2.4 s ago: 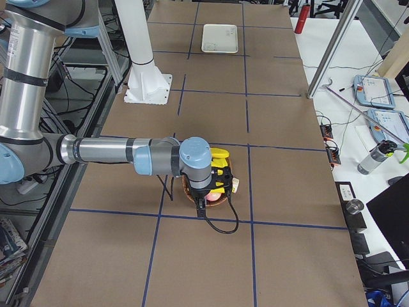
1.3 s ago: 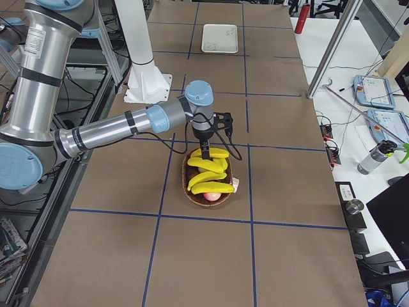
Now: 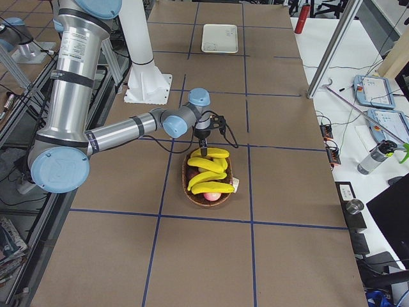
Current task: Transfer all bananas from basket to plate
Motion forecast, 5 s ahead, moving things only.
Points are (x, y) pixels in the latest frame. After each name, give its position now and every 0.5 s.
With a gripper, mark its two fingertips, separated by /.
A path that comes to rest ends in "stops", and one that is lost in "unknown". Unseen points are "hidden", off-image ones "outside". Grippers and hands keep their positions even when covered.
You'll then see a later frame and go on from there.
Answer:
yellow banana: (210, 153) (210, 153) (211, 148) (215, 129) (220, 104) (225, 80) (223, 72) (222, 64) (221, 61) stops
robot's left gripper: outside outside outside outside outside outside/(236, 1) (240, 12)/(239, 14) (236, 32)/(236, 32) (229, 49)/(230, 49) (222, 57)/(222, 57) (220, 60)/(220, 60)
robot's right gripper: (202, 142)/(204, 155) (202, 145)/(203, 157) (202, 148)/(203, 155) (203, 133)/(204, 139) (214, 109)/(215, 116) (217, 79)/(217, 85) (212, 64)/(212, 70) (212, 60)/(212, 66) stops

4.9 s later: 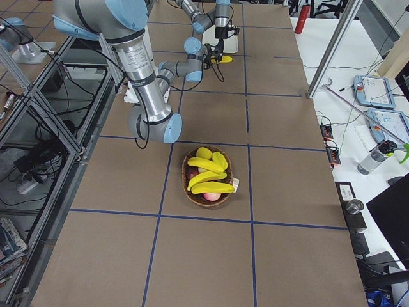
yellow banana: (221, 59) (221, 59) (224, 56) (226, 48) (225, 38) (224, 27) stops
robot's left gripper: (220, 60)/(220, 60) (219, 61)/(220, 61) (221, 59)/(222, 59) (230, 48)/(231, 49) (233, 33)/(234, 34) (227, 26)/(229, 28) (226, 24)/(227, 27) (227, 19)/(230, 25) (231, 16)/(233, 22) stops
robot's right gripper: (211, 57)/(211, 63) (212, 57)/(211, 64) (212, 52)/(211, 67) (219, 59)/(217, 73) (226, 76)/(223, 89) (229, 91)/(229, 103) (230, 94)/(230, 106) (227, 96)/(228, 108) (214, 108)/(214, 121) (205, 127)/(203, 141) (207, 143)/(201, 158)

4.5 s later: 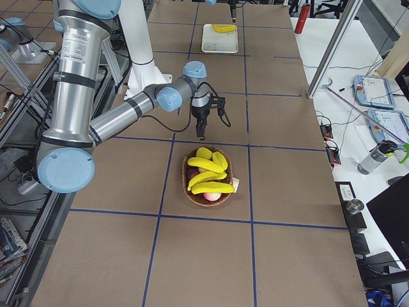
yellow banana: (206, 164) (206, 164) (206, 164) (206, 164) (206, 162) (208, 151) (211, 128) (217, 103) (223, 79) (223, 70) (223, 66)
robot's left gripper: (232, 16)/(233, 21) (232, 16)/(234, 21) (232, 16)/(234, 21) (232, 16)/(234, 21) (232, 16)/(234, 21) (232, 16)/(234, 21) (233, 16)/(234, 21) (237, 19)/(239, 23) (238, 38)/(241, 39) (236, 46)/(240, 47) (230, 57)/(233, 58)
robot's right gripper: (205, 125)/(203, 139) (207, 142)/(201, 157) (200, 155)/(194, 169) (198, 159)/(193, 171) (198, 159)/(195, 166) (197, 149)/(194, 156) (201, 123)/(199, 130) (214, 97)/(213, 105) (214, 74)/(213, 81) (213, 66)/(212, 72) (213, 62)/(212, 68)

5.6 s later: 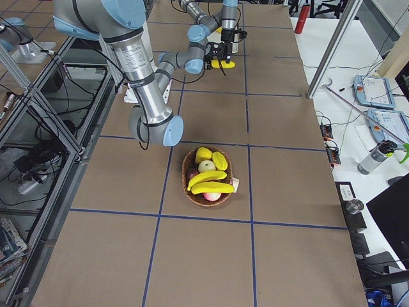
yellow banana: (222, 64) (222, 64) (223, 63) (228, 59) (233, 55) (233, 49) (230, 41) (226, 34) stops
robot's left gripper: (224, 63)/(227, 63) (223, 64)/(226, 65) (224, 66)/(225, 66) (224, 65)/(225, 65) (231, 59)/(233, 60) (241, 42)/(244, 43) (234, 33)/(237, 34) (231, 30)/(234, 32) (230, 29)/(234, 30) (230, 21)/(237, 24) (231, 20)/(237, 22)
robot's right gripper: (212, 61)/(211, 67) (212, 61)/(211, 68) (212, 61)/(211, 68) (213, 55)/(211, 70) (220, 58)/(217, 72) (227, 72)/(223, 85) (228, 87)/(227, 99) (227, 91)/(228, 103) (227, 90)/(228, 102) (228, 91)/(228, 103) (223, 106)/(225, 118)

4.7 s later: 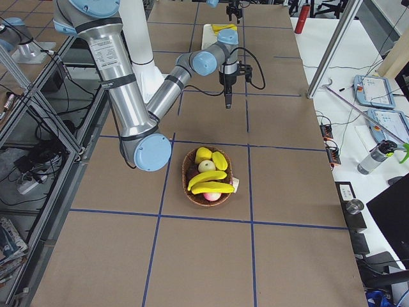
yellow banana: (206, 177) (206, 177) (206, 177) (206, 177) (206, 177) (206, 177) (206, 177) (208, 172) (212, 164) (216, 155) (227, 122)
robot's right gripper: (227, 96)/(228, 108) (214, 117)/(217, 130) (204, 139)/(207, 154) (203, 160)/(208, 174) (202, 165)/(208, 177) (202, 170)/(208, 181) (202, 173)/(206, 181) (201, 174)/(205, 180) (204, 168)/(207, 174) (212, 152)/(215, 159) (225, 122)/(226, 129)

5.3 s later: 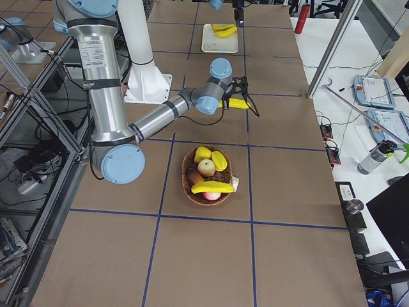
yellow banana: (233, 104) (231, 78) (228, 71) (224, 65) (224, 65) (224, 65) (224, 64) (227, 62) (229, 61) hidden hidden
robot's left gripper: (238, 26)/(241, 27) (236, 37)/(241, 36) (230, 49)/(236, 48) (225, 57)/(232, 55) (222, 62)/(230, 60) (220, 66)/(226, 65) (221, 68)/(224, 67) (224, 66)/(226, 65) (233, 59)/(236, 59) (234, 42)/(237, 44) (226, 33)/(229, 36)
robot's right gripper: (226, 100)/(227, 107) (222, 73)/(222, 79) (218, 63)/(218, 69) (214, 61)/(214, 67) (214, 61)/(214, 67) (214, 60)/(214, 67) (214, 58)/(214, 66) (218, 56)/(217, 72) (227, 69)/(225, 84) (229, 80)/(228, 94) (229, 83)/(229, 96)

